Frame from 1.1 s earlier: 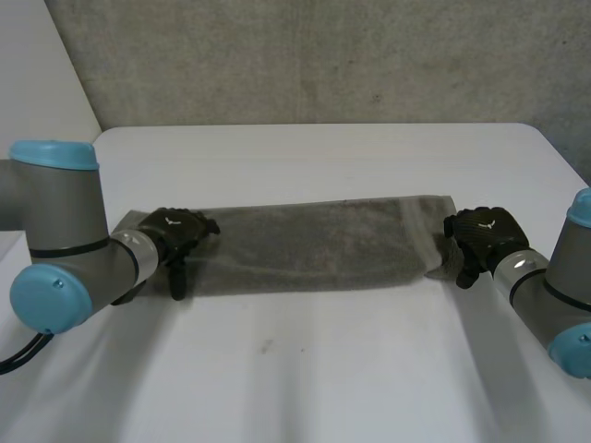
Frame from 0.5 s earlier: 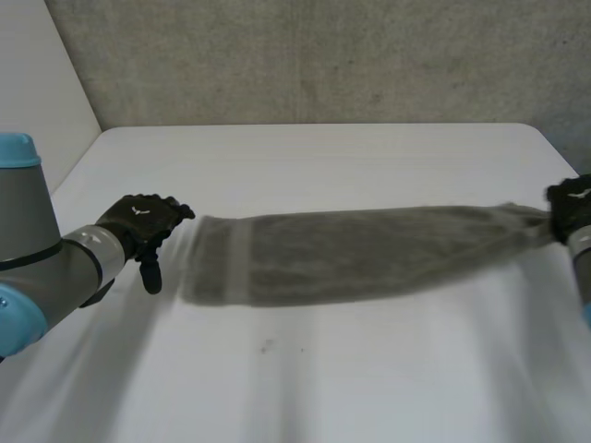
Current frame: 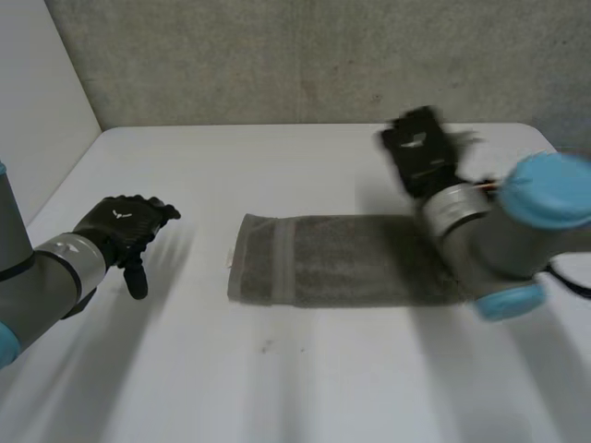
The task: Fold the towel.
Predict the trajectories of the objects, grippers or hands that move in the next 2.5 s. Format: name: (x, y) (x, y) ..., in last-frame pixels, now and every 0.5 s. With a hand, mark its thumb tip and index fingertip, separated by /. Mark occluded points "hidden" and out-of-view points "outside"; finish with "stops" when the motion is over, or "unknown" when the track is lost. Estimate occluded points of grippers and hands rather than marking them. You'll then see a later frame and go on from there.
grey towel: (360, 253) (326, 259) (326, 259) (317, 259) (309, 261) (306, 265)
left robot hand: (139, 295)/(178, 216) (160, 276)/(195, 195) (239, 273)/(262, 197) (224, 266)/(243, 186) (220, 265)/(234, 183) (253, 287)/(260, 212)
right robot hand: (410, 164)/(385, 141) (268, 281)/(229, 234) (385, 271)/(370, 224) (353, 251)/(337, 227) (315, 248)/(292, 212) (328, 283)/(307, 229)

